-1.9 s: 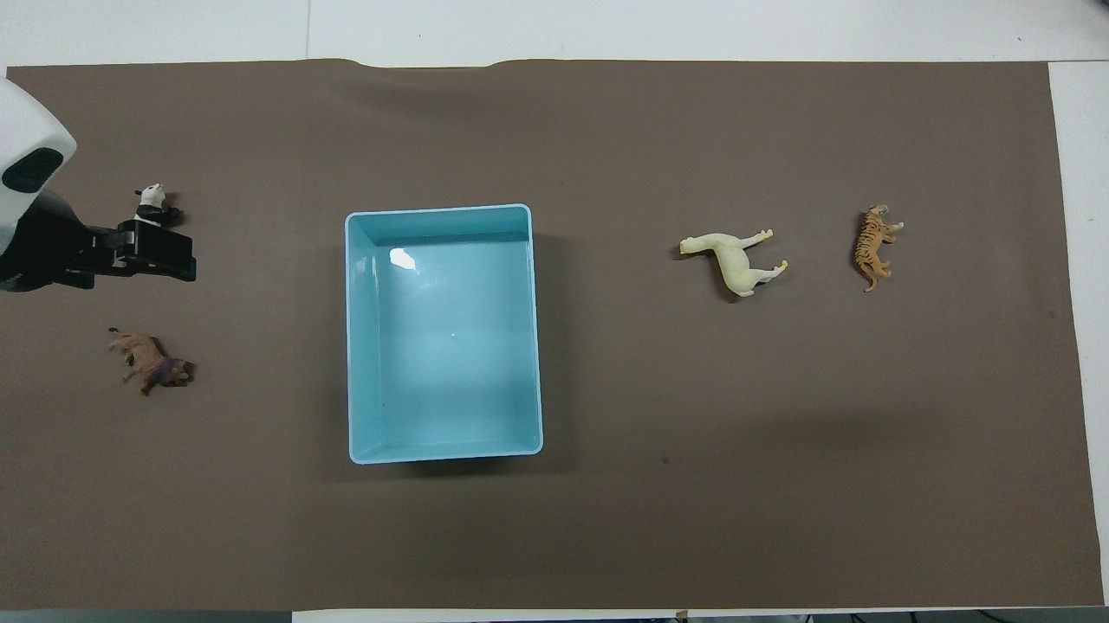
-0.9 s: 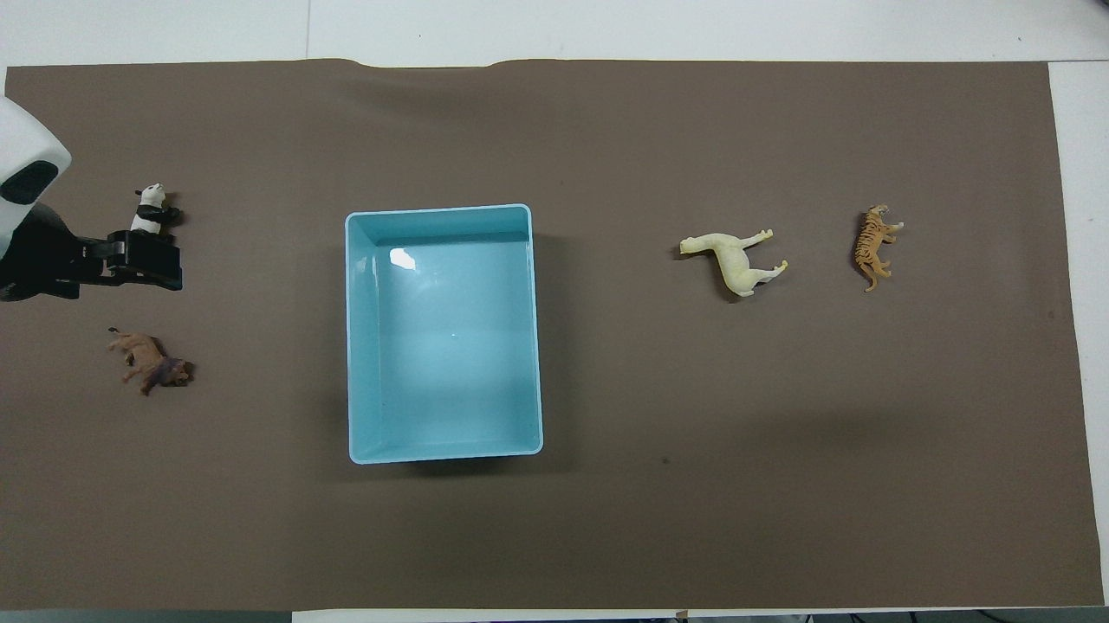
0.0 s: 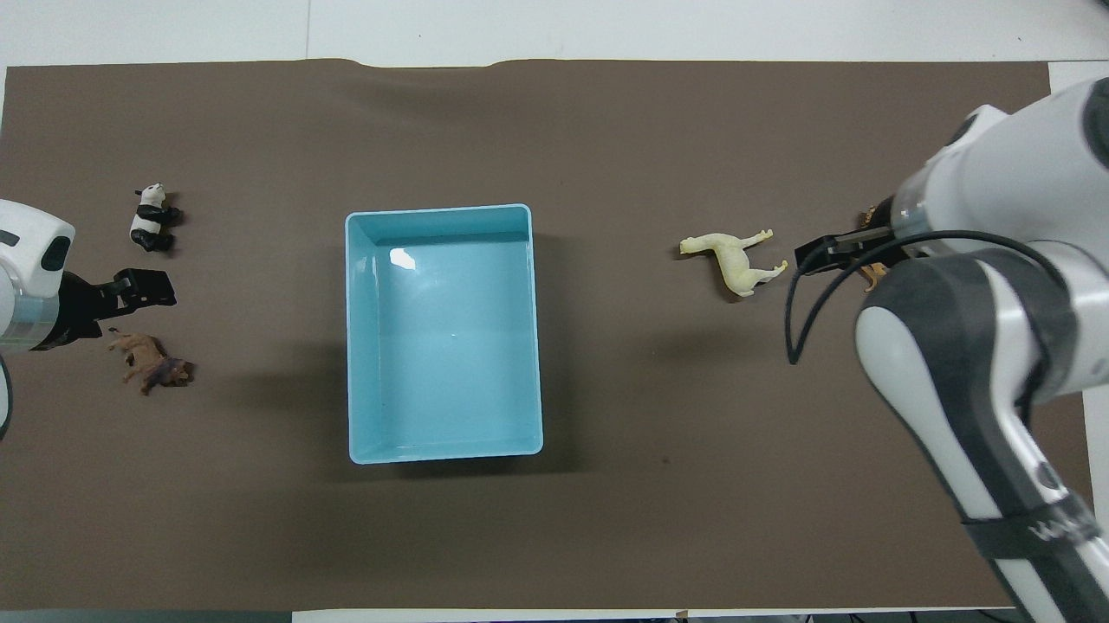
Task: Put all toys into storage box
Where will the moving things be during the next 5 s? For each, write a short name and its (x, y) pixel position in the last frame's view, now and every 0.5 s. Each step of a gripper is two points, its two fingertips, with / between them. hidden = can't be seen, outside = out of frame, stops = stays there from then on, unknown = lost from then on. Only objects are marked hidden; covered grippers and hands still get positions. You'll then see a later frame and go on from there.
brown toy lion: (152, 362) (152, 362) (152, 362) (154, 364) (147, 351) (137, 332) (247, 283) (419, 323) (457, 360) (462, 392) hidden
cream toy llama: (735, 261) (735, 261) (735, 261) (735, 261) (748, 253) (768, 241) (858, 203) (862, 201) (839, 202) (675, 225) (521, 270)
robot's left gripper: (158, 300)/(92, 334) (146, 314)/(88, 346) (156, 327)/(100, 358) (169, 337)/(116, 366) (157, 344)/(138, 354) (150, 273)/(128, 285) (285, 254)/(264, 270) (416, 291)/(395, 305) (433, 281)/(376, 319) (256, 219)/(184, 227) (231, 167)/(165, 152)
robot's right gripper: (837, 244)/(765, 257) (799, 244)/(736, 265) (762, 248)/(706, 270) (745, 253)/(714, 266) (742, 254)/(718, 264) (817, 224)/(788, 233) (885, 203)/(850, 212) (884, 203)/(849, 213) (878, 204)/(844, 213) (680, 237)/(644, 244) (500, 290)/(469, 293)

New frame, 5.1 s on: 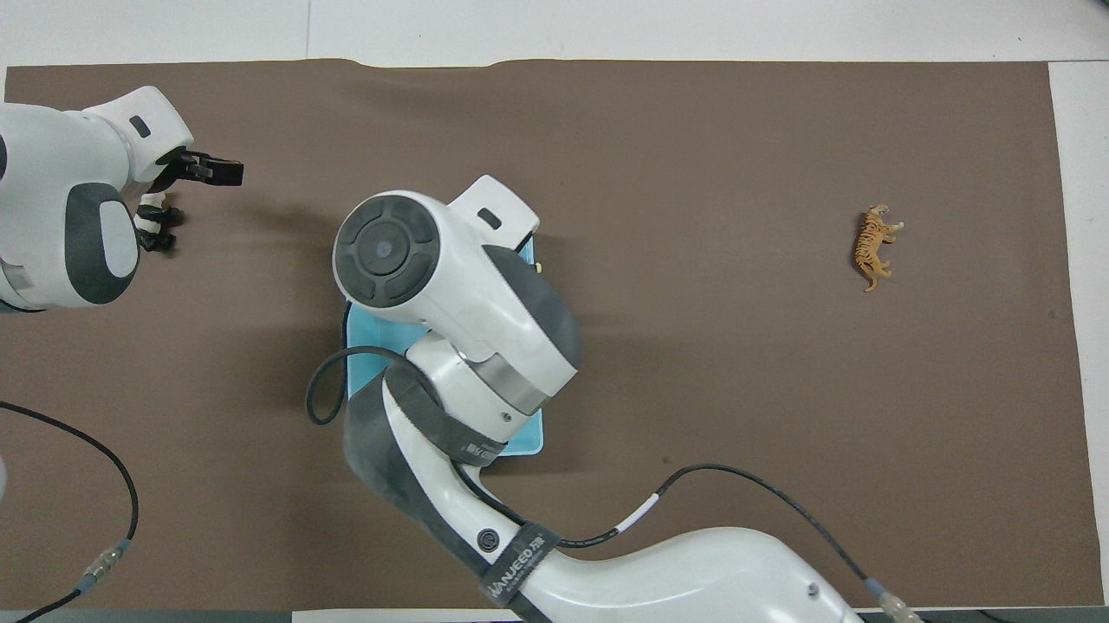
toy panda: (151, 218) (151, 218) (154, 220) (172, 222) (212, 202) (300, 198) (386, 257) (402, 288) (399, 289) (399, 289) hidden
cream toy llama: (485, 282) (452, 319) (468, 320) (468, 320) (468, 320) (468, 320) (468, 320) (471, 320) stops
orange toy tiger: (875, 246) (875, 246) (875, 246) (875, 246) (875, 246) (870, 245) (868, 243) (860, 215) (717, 205) hidden hidden
robot's left gripper: (218, 165)/(154, 149) (150, 188)/(86, 170) (189, 216)/(132, 207) (187, 213)/(144, 207) (210, 191)/(206, 191) (296, 152)/(291, 153) (413, 254)/(408, 255) (387, 241)/(330, 258) (257, 224)/(174, 254) (188, 312)/(85, 326) (153, 331)/(49, 336)
robot's right gripper: (473, 305)/(444, 308) (506, 301)/(440, 301) (759, 186)/(674, 171) (913, 199)/(847, 174) (920, 235)/(864, 207) (896, 238)/(845, 213) (873, 233)/(847, 219) (875, 217)/(845, 204) (699, 193)/(664, 179) (486, 286)/(452, 275) (480, 307)/(429, 290)

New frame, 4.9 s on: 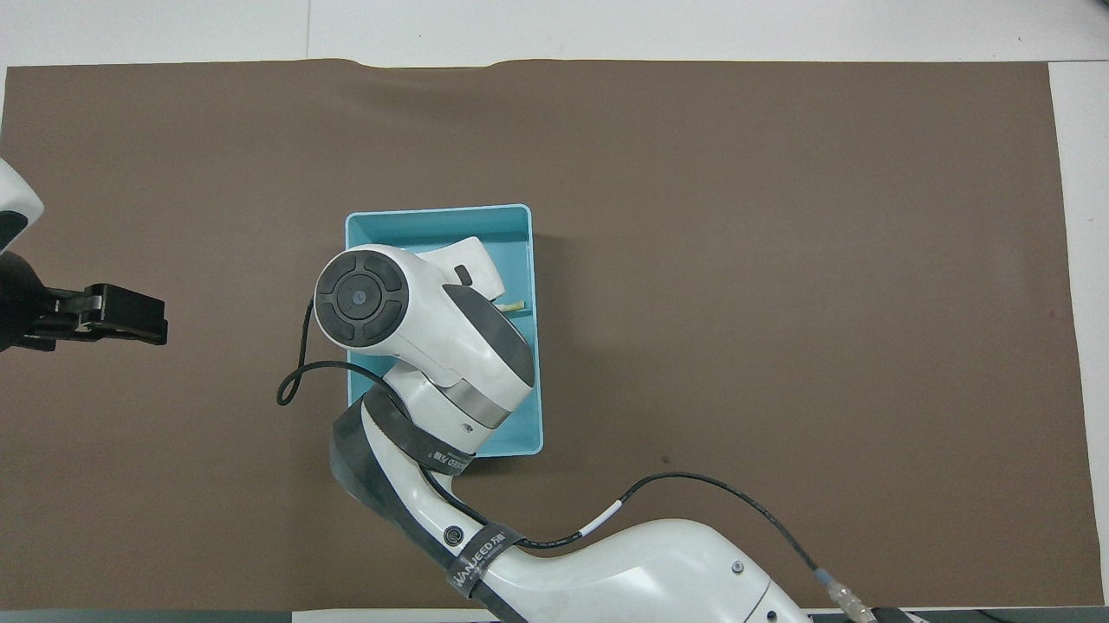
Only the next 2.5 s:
robot's left gripper: (156, 332)/(52, 340) (161, 312)/(60, 316) (159, 301)/(59, 306) (172, 289)/(74, 294) stops
robot's right gripper: (466, 316)/(427, 303) (572, 236)/(502, 205) (834, 130)/(749, 109) (1026, 130)/(932, 123) outside outside

